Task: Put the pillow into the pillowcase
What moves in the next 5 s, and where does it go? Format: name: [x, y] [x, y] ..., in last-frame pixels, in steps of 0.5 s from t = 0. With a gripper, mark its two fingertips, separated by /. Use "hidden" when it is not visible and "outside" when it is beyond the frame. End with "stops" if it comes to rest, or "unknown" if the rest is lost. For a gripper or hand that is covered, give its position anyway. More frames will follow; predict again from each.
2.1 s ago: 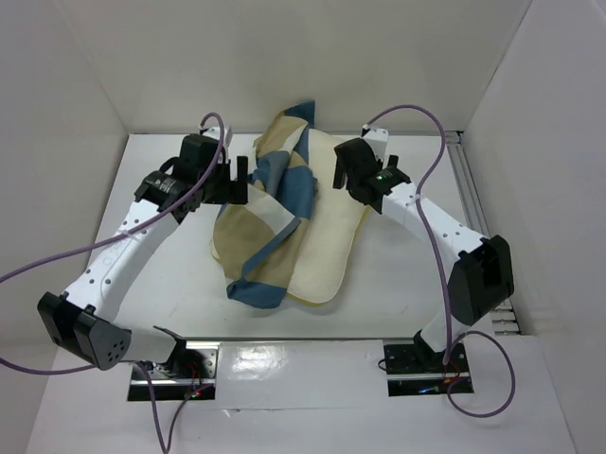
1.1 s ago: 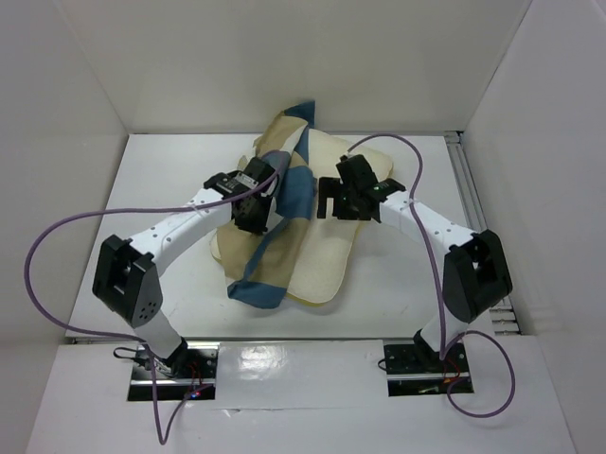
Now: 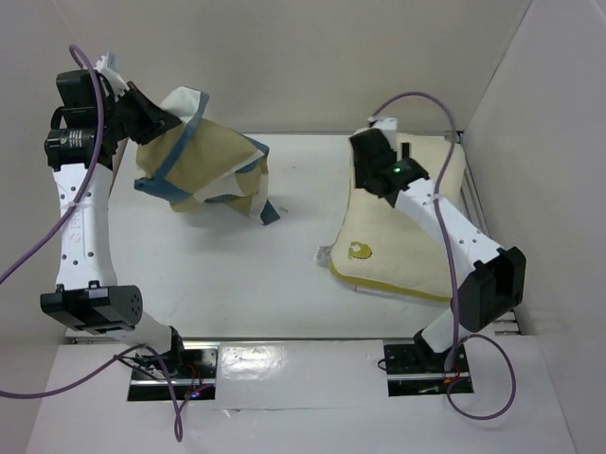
cream pillow with yellow edge: [402, 216] [408, 216] [409, 216] [409, 216] [409, 216] [409, 216] [413, 215] [423, 215] stops
blue, tan and white pillowcase: [203, 161] [204, 157] [202, 158] [199, 161] [221, 186] [248, 220] [244, 231] [244, 229] [248, 223] stops
robot's left gripper: [177, 119]/[177, 119] [177, 119]/[177, 119] [174, 115]/[174, 115] [139, 103]/[139, 103] [126, 91]/[126, 91] [165, 171]/[188, 153] [216, 237]/[242, 229] [267, 237]/[290, 231] [185, 185]/[212, 173] [177, 197]/[204, 187] [190, 183]/[190, 183]
robot's right gripper: [371, 177]/[401, 176] [275, 204]/[300, 188] [250, 209]/[260, 203] [269, 190]/[269, 190] [315, 181]/[315, 181] [300, 168]/[322, 163] [331, 252]/[351, 252] [350, 248]/[374, 253] [290, 252]/[318, 254] [283, 262]/[310, 264] [291, 263]/[291, 263]

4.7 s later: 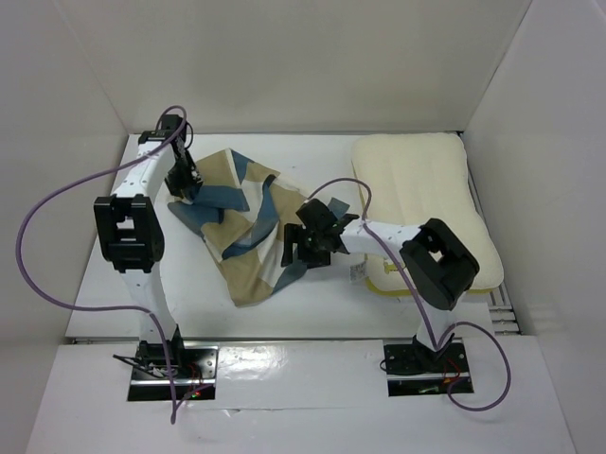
robot's left gripper: [183, 196]/[196, 191] [185, 168]/[185, 168] [134, 131]/[149, 117] [177, 178]/[195, 165] [201, 243]/[224, 232] [212, 227]/[212, 227] [208, 213]/[208, 213] [206, 204]/[206, 204] [206, 201]/[206, 201] [206, 201]/[206, 201] [225, 218]/[242, 216]
robot's right gripper: [283, 265]/[308, 267] [293, 261]/[293, 261] [314, 269]/[314, 269] [287, 262]/[312, 261] [271, 277]/[297, 273] [289, 278]/[289, 278] [230, 296]/[254, 278] [259, 278]/[259, 278] [247, 291]/[265, 283] [265, 275]/[265, 275] [298, 309]/[312, 301]

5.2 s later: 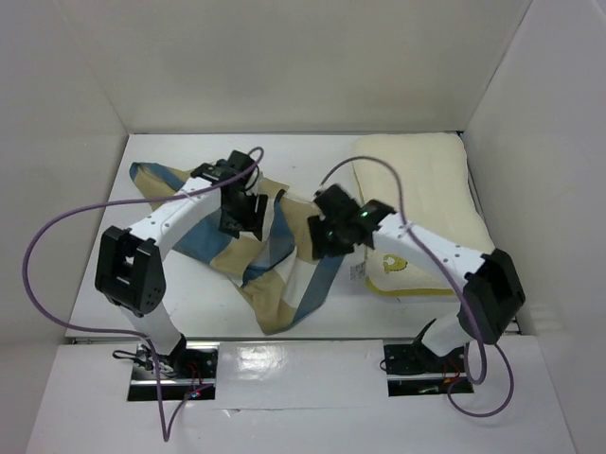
cream pillow with yellow edge: [423, 215] [423, 214] [421, 212] [381, 223] [366, 253] [364, 252] [359, 251] [352, 264] [338, 269] [318, 245] [326, 250]
blue, tan and white pillowcase: [254, 236] [254, 236] [254, 236] [253, 235] [242, 236] [242, 235] [241, 235] [240, 235] [237, 232] [223, 227] [227, 234]
robot's left gripper: [238, 236]/[260, 238] [241, 258]/[250, 260] [235, 231]/[235, 231] [221, 208]/[221, 208] [210, 205]/[210, 205] [215, 203]/[215, 203] [218, 201]/[218, 201] [217, 198]/[217, 198] [213, 202]/[213, 202] [214, 223]/[214, 223] [207, 227]/[207, 227]
robot's right gripper: [313, 258]/[331, 255] [342, 181]/[371, 183] [368, 173]/[368, 173] [329, 187]/[329, 187] [299, 266]/[323, 248] [297, 190]/[328, 190] [300, 206]/[300, 206] [287, 243]/[287, 243] [266, 256]/[266, 256] [258, 213]/[258, 213] [254, 217]/[254, 217]

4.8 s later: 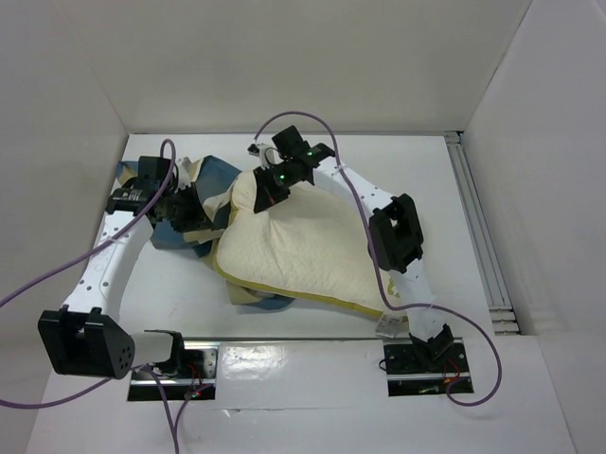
cream pillow with yellow edge: [315, 242] [341, 261] [356, 259] [376, 246] [390, 242] [382, 249] [362, 262] [347, 247] [342, 235] [340, 231] [336, 226]
blue, tan and white pillowcase: [223, 225] [232, 247] [238, 258] [244, 262] [246, 263] [246, 262] [242, 258] [235, 239] [232, 230] [233, 227] [232, 220]
robot's left gripper: [212, 225]/[212, 225] [204, 230]/[204, 230] [208, 234]/[232, 227] [230, 233]/[254, 231] [238, 242]/[262, 244] [241, 226]/[241, 226] [250, 199]/[250, 199] [256, 204]/[256, 204] [246, 211]/[260, 212] [233, 250]/[252, 249] [244, 249]/[244, 249]
robot's right gripper: [256, 212]/[256, 212] [272, 253]/[272, 253] [287, 257]/[287, 257] [321, 216]/[321, 216] [335, 217]/[335, 217] [328, 227]/[328, 227] [302, 255]/[302, 255] [277, 230]/[277, 230] [277, 217]/[277, 217] [276, 213]/[276, 213] [274, 203]/[274, 203]

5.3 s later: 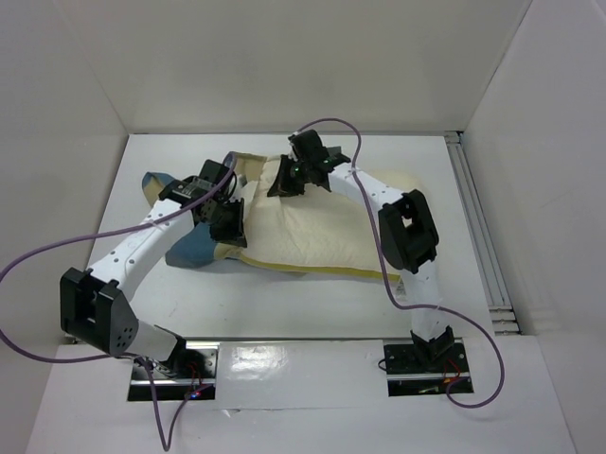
cream pillow with yellow edge: [331, 221] [331, 223] [331, 223] [328, 217] [319, 208] [311, 205] [311, 208] [307, 206] [297, 232] [303, 238] [303, 238]
blue, tan and white pillowcase: [233, 213] [233, 213] [233, 213] [233, 210] [220, 212] [208, 214] [207, 214] [206, 212] [243, 193] [248, 196] [239, 193]
robot's left gripper: [245, 245]/[245, 245] [237, 246]/[237, 246] [236, 246]/[236, 246] [237, 243]/[237, 243] [244, 227]/[244, 227] [222, 226]/[244, 221] [213, 175]/[233, 169] [230, 169]/[230, 169] [298, 181]/[298, 181] [260, 162]/[286, 162] [178, 223]/[196, 212]
robot's right gripper: [270, 194]/[271, 194] [270, 213]/[293, 209] [264, 264]/[276, 252] [268, 232]/[268, 232] [252, 227]/[252, 227] [262, 226]/[281, 223] [346, 173]/[373, 179] [367, 197]/[367, 197] [338, 228]/[338, 228] [337, 225]/[371, 224] [244, 258]/[266, 232]

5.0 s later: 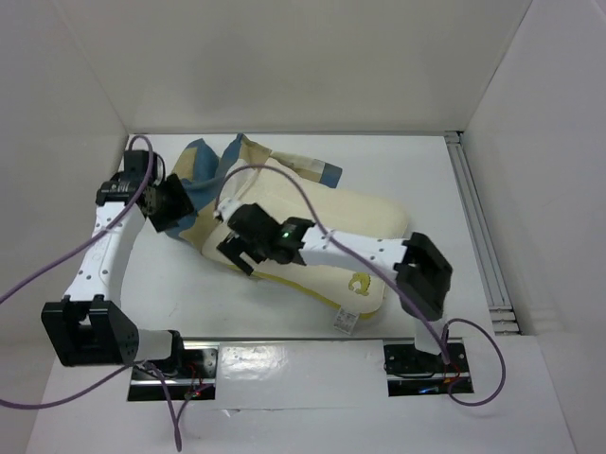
cream pillow with yellow edge: [303, 238] [303, 238] [307, 226] [307, 223] [298, 212] [298, 207] [316, 212] [324, 216] stops
blue, tan and white pillowcase: [239, 193] [237, 191] [240, 186] [241, 185] [237, 199] [228, 201] stops
robot's left gripper: [178, 224]/[196, 213] [191, 259]/[204, 248] [214, 259]/[228, 247] [239, 238]/[239, 238] [239, 222]/[239, 222] [240, 254]/[240, 254] [237, 245]/[249, 241] [214, 232]/[232, 226] [219, 235]/[234, 230] [227, 222]/[227, 222] [227, 227]/[239, 224]
robot's right gripper: [244, 258]/[266, 232] [236, 237]/[236, 237] [248, 211]/[248, 211] [248, 210]/[248, 210] [238, 190]/[238, 190] [237, 209]/[237, 209] [255, 214]/[255, 214] [259, 231]/[259, 231] stops

